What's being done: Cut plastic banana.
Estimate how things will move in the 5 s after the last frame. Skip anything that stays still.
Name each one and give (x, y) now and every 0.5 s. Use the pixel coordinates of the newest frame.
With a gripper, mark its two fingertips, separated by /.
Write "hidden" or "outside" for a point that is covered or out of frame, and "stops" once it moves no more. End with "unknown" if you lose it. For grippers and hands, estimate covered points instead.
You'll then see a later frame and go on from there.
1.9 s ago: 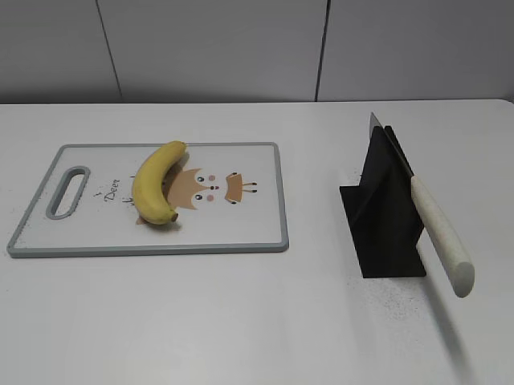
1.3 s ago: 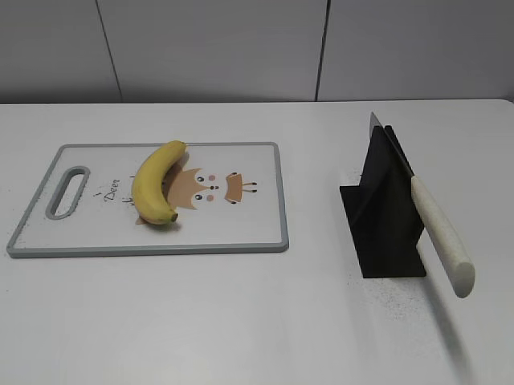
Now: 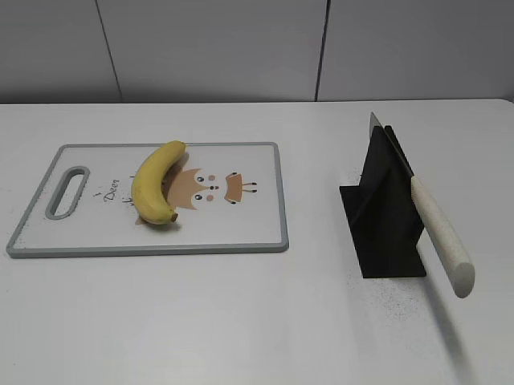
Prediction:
white toy knife: (419, 202) (419, 202) (419, 202) (419, 202) (419, 202) (419, 202) (420, 202) (421, 200) (423, 198) (431, 188) (442, 170)
robot's right gripper: outside outside outside outside (457, 216)/outside (420, 236)/(475, 233) (413, 246)/(454, 244) (426, 246)/(443, 246) (429, 250)/(446, 249) (433, 220)/(451, 221) (447, 200)/(466, 200)

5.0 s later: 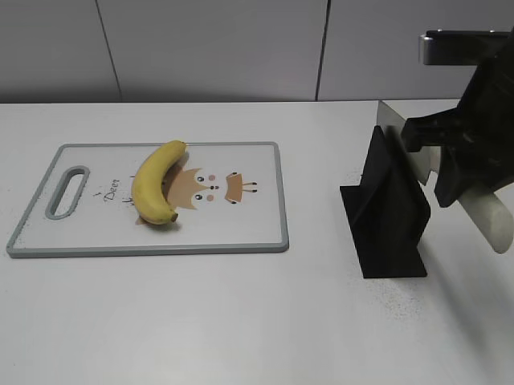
white toy knife: (443, 173) (440, 131) (425, 70) (365, 44) (267, 37) (216, 59) (173, 71) (178, 77) (175, 73) (175, 81) (173, 77)
robot's left gripper: outside outside outside outside outside (27, 2)/(28, 44) (83, 36)/(79, 70) (81, 64)/(76, 86) (84, 73)/(80, 91) (82, 82)/(82, 82) (78, 62)/(73, 96)
robot's right gripper: (447, 201)/(465, 201) (447, 164)/(465, 164) (446, 100)/(462, 95) (416, 75)/(427, 67) (324, 63)/(329, 54) (279, 76)/(280, 67) (242, 85)/(241, 76) (241, 92)/(240, 82) (232, 82)/(231, 73) (231, 82)/(231, 72) (231, 74)/(230, 64)

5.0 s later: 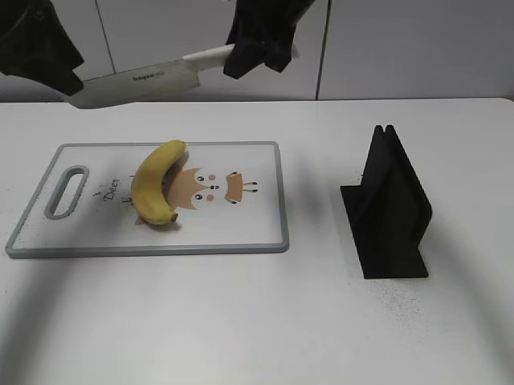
white toy knife: (173, 77) (170, 71) (167, 70) (166, 80) (170, 109) (173, 122) (180, 154) (181, 154) (177, 121) (190, 131) (194, 113)
plastic banana half with dark tip: (151, 201) (151, 201) (151, 201) (151, 201) (151, 201) (151, 201) (144, 203) (136, 205) (135, 203) stops
plastic banana half with yellow tip: (161, 160) (161, 160) (161, 160) (161, 160) (161, 160) (161, 160) (152, 159) (148, 159) stops
robot's left gripper: (78, 62)/(73, 96) (80, 79)/(77, 101) (81, 90)/(81, 92) (86, 102)/(86, 103) (91, 121)/(91, 122) (96, 131)/(96, 132) (118, 203)/(118, 205) (102, 159)/(101, 161) (92, 129)/(91, 131) (99, 99)/(104, 131) (41, 24)/(74, 54)
robot's right gripper: (231, 74)/(230, 64) (226, 68)/(226, 59) (223, 68)/(222, 58) (231, 78)/(232, 69) (240, 114)/(241, 105) (241, 131)/(242, 123) (248, 193)/(248, 185) (243, 163)/(243, 155) (242, 134)/(242, 125) (248, 136)/(248, 128) (244, 112)/(246, 104)

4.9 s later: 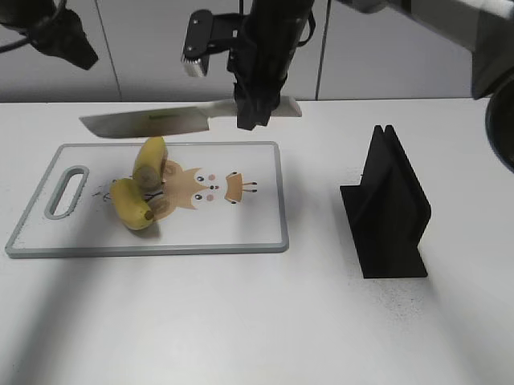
white toy knife: (187, 119) (233, 83) (278, 47) (350, 71) (414, 110) (441, 128) (434, 141) (429, 152) (425, 163) (422, 175) (419, 188)
robot's left gripper: (58, 33)/(87, 65) outside/(25, 47) outside outside outside stops
robot's right gripper: (244, 125)/(245, 116) (252, 67)/(261, 61) (289, 76)/(303, 74) (356, 108)/(372, 106) (439, 135)/(457, 134) (447, 177)/(465, 177) (437, 174)/(454, 174) (437, 191)/(453, 191) (429, 199)/(445, 199) (420, 223)/(436, 223) (400, 224)/(459, 226)

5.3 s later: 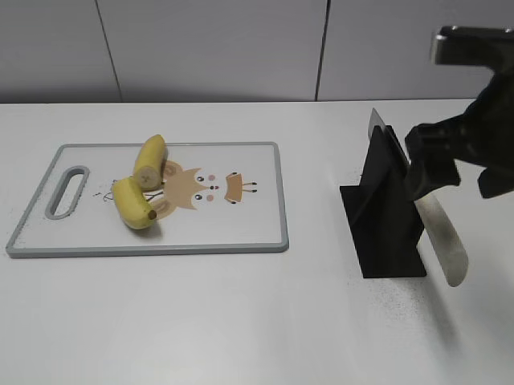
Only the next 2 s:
robot's right gripper: (416, 193)/(485, 193) (502, 222)/outside outside outside outside

